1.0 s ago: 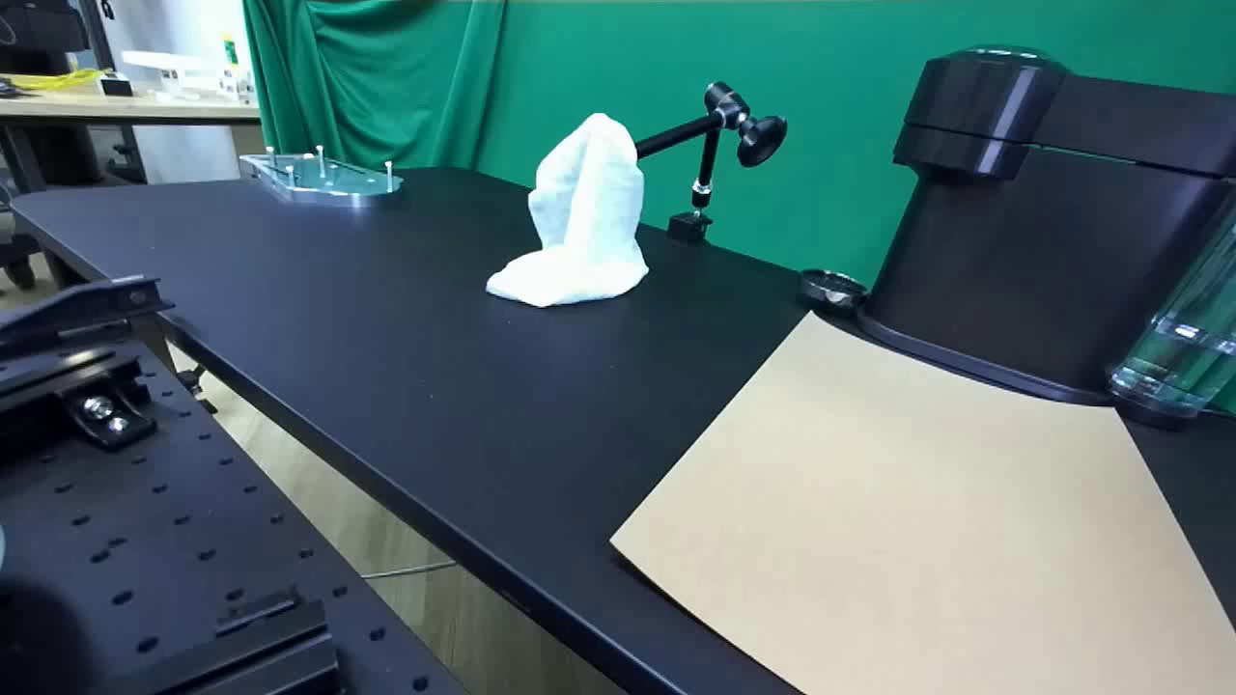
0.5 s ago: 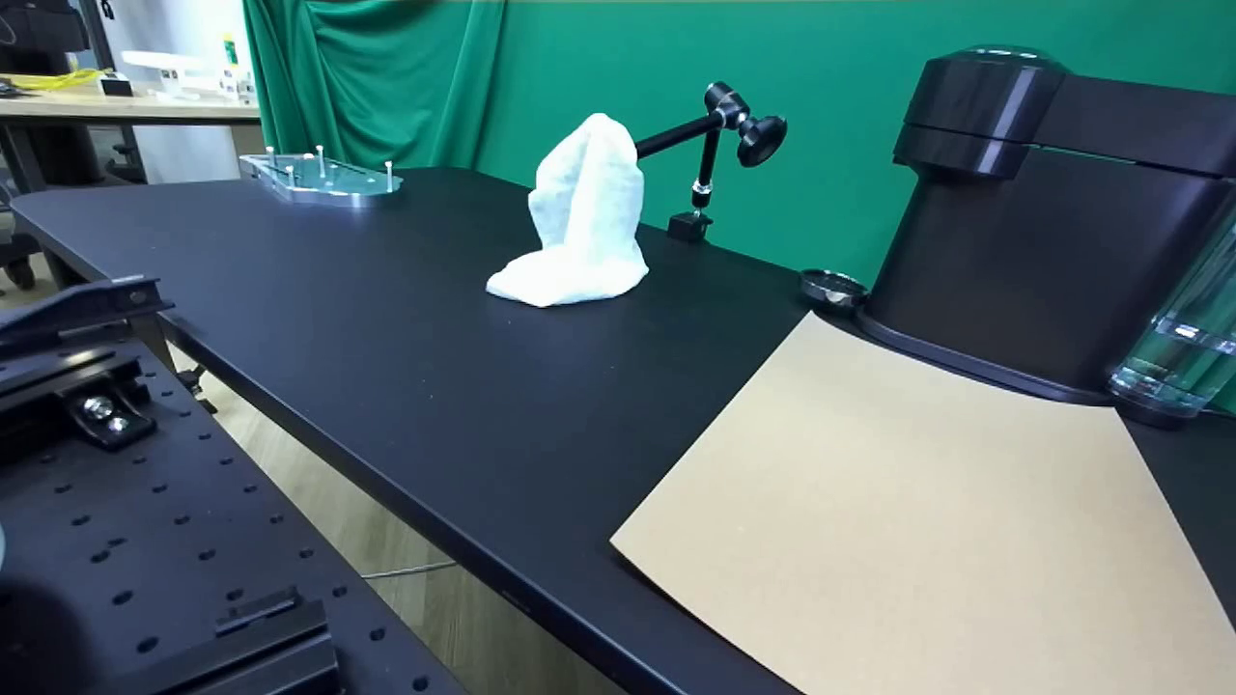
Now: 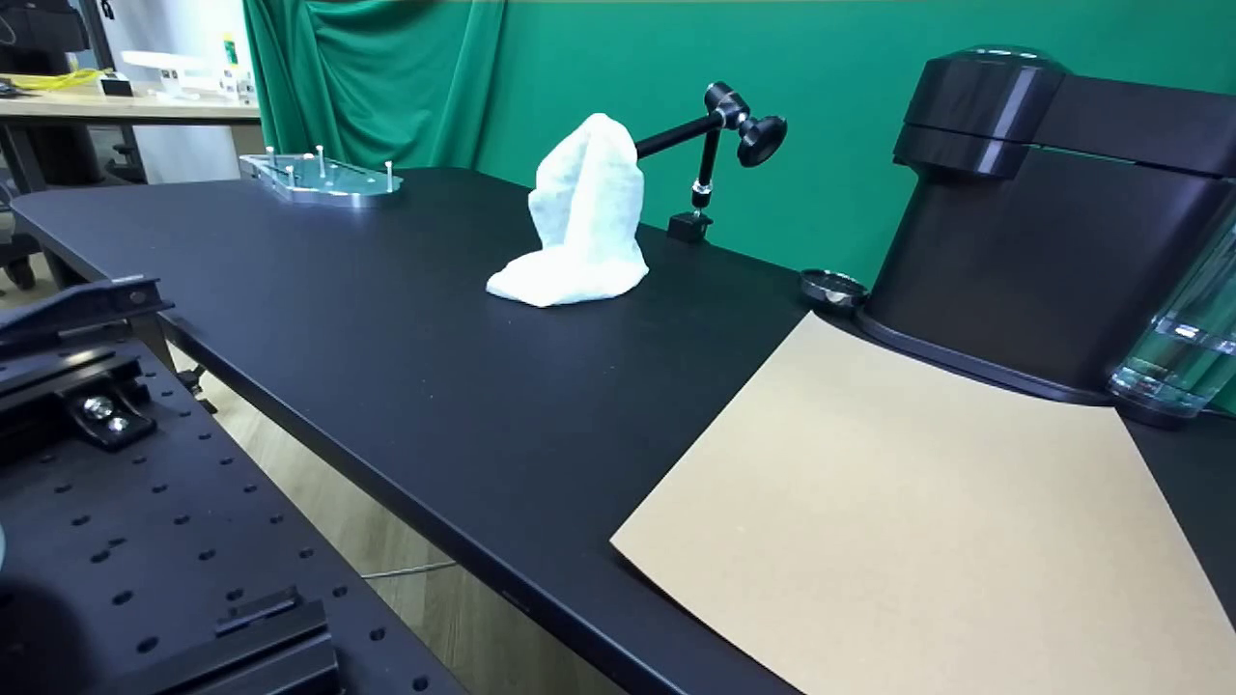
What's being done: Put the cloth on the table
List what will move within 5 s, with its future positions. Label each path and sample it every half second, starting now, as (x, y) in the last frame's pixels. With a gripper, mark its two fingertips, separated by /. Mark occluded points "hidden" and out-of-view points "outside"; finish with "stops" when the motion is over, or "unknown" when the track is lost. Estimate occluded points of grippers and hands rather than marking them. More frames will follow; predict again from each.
gripper: outside outside outside outside (656, 43)/(601, 36) (669, 85)/(622, 72) (656, 112)/(612, 97) (645, 130)/(607, 114) (628, 139)/(609, 131) (616, 135)/(615, 135) (608, 98)/(607, 98)

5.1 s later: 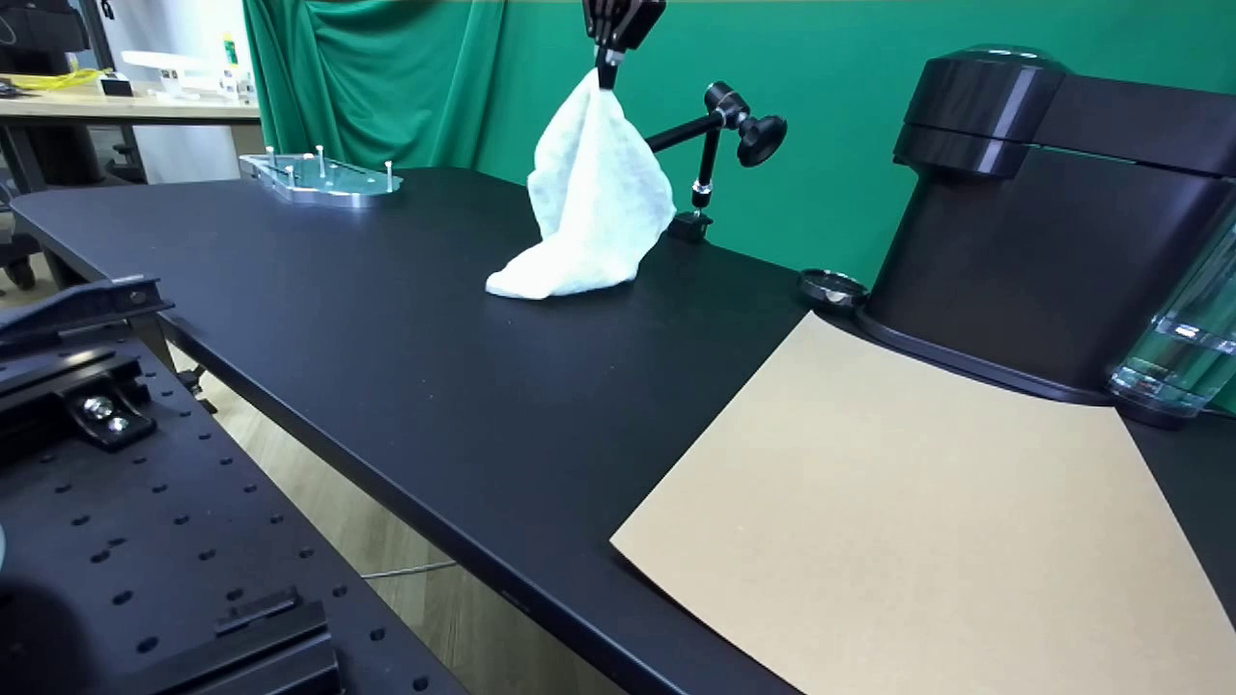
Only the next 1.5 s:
white cloth: (589, 201) (547, 150) (560, 172) (571, 304)
gripper: (605, 89)/(604, 89) (582, 12)/(581, 12) (599, 13)/(598, 13) (631, 63)/(615, 61)

